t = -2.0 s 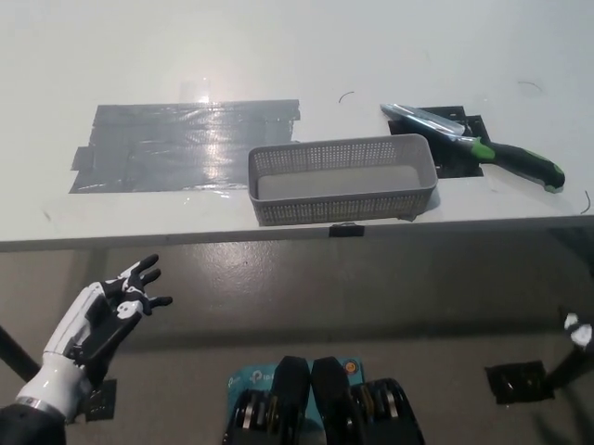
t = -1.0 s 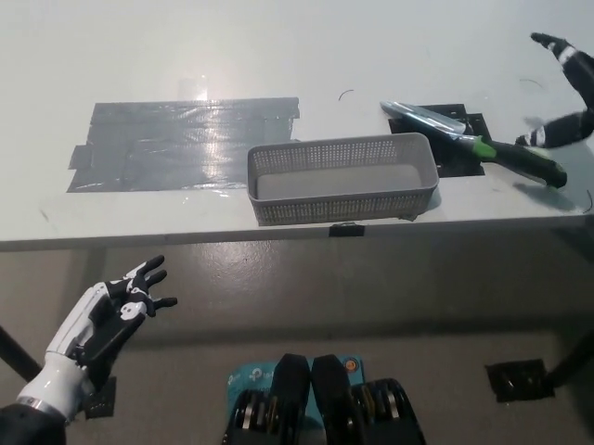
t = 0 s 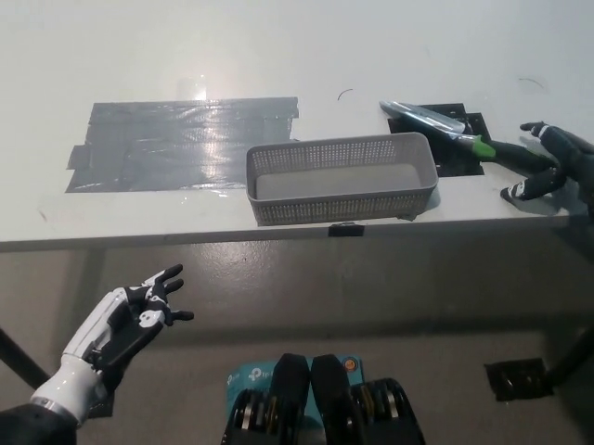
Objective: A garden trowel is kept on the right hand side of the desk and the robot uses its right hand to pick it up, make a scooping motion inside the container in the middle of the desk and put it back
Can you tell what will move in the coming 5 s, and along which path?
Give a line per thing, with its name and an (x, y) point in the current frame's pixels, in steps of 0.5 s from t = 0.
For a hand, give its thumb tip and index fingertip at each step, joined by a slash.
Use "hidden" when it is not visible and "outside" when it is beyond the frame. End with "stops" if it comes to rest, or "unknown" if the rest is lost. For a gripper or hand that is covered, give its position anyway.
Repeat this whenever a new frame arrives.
garden trowel with green and black handle: (473, 144) (474, 141) (482, 143) (484, 144) (484, 146) (490, 149) (496, 146) (526, 147) (536, 151) (567, 144) (563, 107)
left robot hand: (193, 316)/(182, 267) (207, 316)/(199, 263) (208, 313)/(201, 261) (211, 312)/(208, 261) (214, 309)/(214, 263) (216, 296)/(224, 261) (213, 285)/(232, 261) (214, 293)/(236, 271) (216, 303)/(238, 281) (214, 309)/(237, 288) (216, 313)/(238, 293)
right robot hand: (502, 193)/(520, 127) (483, 190)/(484, 133) (495, 174)/(494, 135) (497, 177)/(495, 137) (500, 186)/(493, 139) (508, 183)/(500, 146) (512, 181)/(506, 148) (534, 176)/(534, 148) (549, 180)/(549, 151) (579, 173)/(581, 141) (578, 137)/(576, 101)

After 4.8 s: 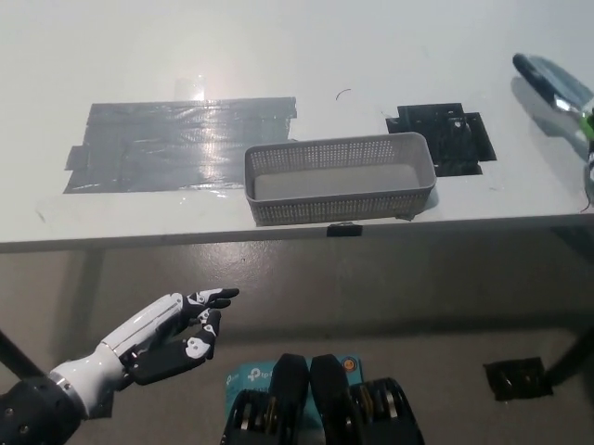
garden trowel with green and black handle: (583, 118) (533, 91) (514, 84) (521, 105) (510, 129) (524, 149) (497, 120) (490, 118) (484, 129) (461, 152) (471, 154)
left robot hand: (216, 311)/(239, 291) (215, 314)/(237, 295) (211, 317)/(233, 299) (209, 319)/(231, 301) (215, 318)/(235, 300) (217, 314)/(238, 295) (220, 313)/(240, 293) (221, 309)/(241, 289) (226, 303)/(245, 284) (236, 302)/(256, 282) (239, 304)/(257, 284)
right robot hand: (592, 146)/(592, 111) (556, 124)/(549, 86) (551, 120)/(536, 80) (572, 139)/(548, 99) (568, 155)/(538, 118) (582, 169)/(550, 136) (554, 136)/(519, 106) (549, 131)/(511, 104) (544, 135)/(504, 112) (520, 148)/(483, 132) (527, 151)/(487, 136)

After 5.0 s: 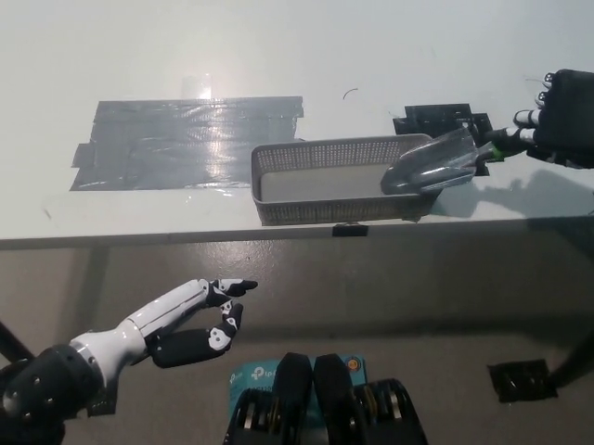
garden trowel with green and black handle: (471, 154) (455, 159) (394, 176) (370, 181) (350, 179) (386, 96) hidden hidden (500, 156) (493, 144) (496, 148)
left robot hand: (239, 304)/(257, 284) (248, 311)/(265, 290) (256, 318)/(275, 297) (266, 333)/(284, 312) (273, 350)/(291, 330) (268, 361)/(285, 341) (255, 367)/(273, 348) (250, 373)/(267, 354) (247, 379)/(264, 359) (247, 384)/(263, 362) (247, 385)/(263, 364)
right robot hand: (527, 151)/(487, 136) (508, 157)/(467, 142) (444, 176)/(405, 159) (420, 193)/(384, 166) (400, 201)/(367, 168) (435, 124)/(401, 83) (514, 24)/(487, 13) (533, 92)/(514, 77) (531, 180)/(520, 151) (516, 177)/(512, 134) (512, 205)/(510, 129)

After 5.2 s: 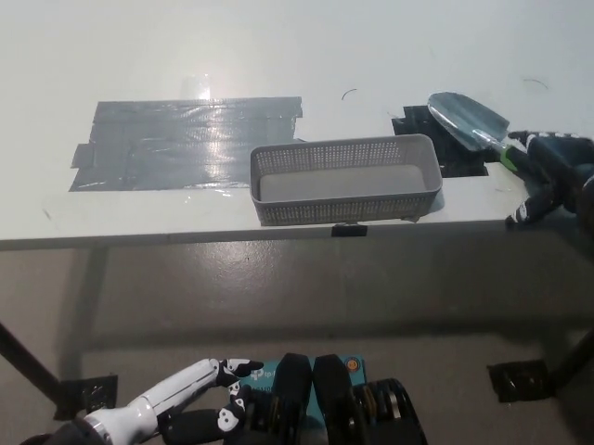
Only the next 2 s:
left robot hand: (247, 386)/(264, 364) (244, 387)/(261, 365) (243, 382)/(259, 362) (238, 381)/(253, 362) (234, 376)/(250, 357)
right robot hand: (507, 222)/(509, 135) (503, 237)/(504, 156) (536, 409)/(525, 345) (551, 409)/(541, 362) (541, 397)/(530, 343)

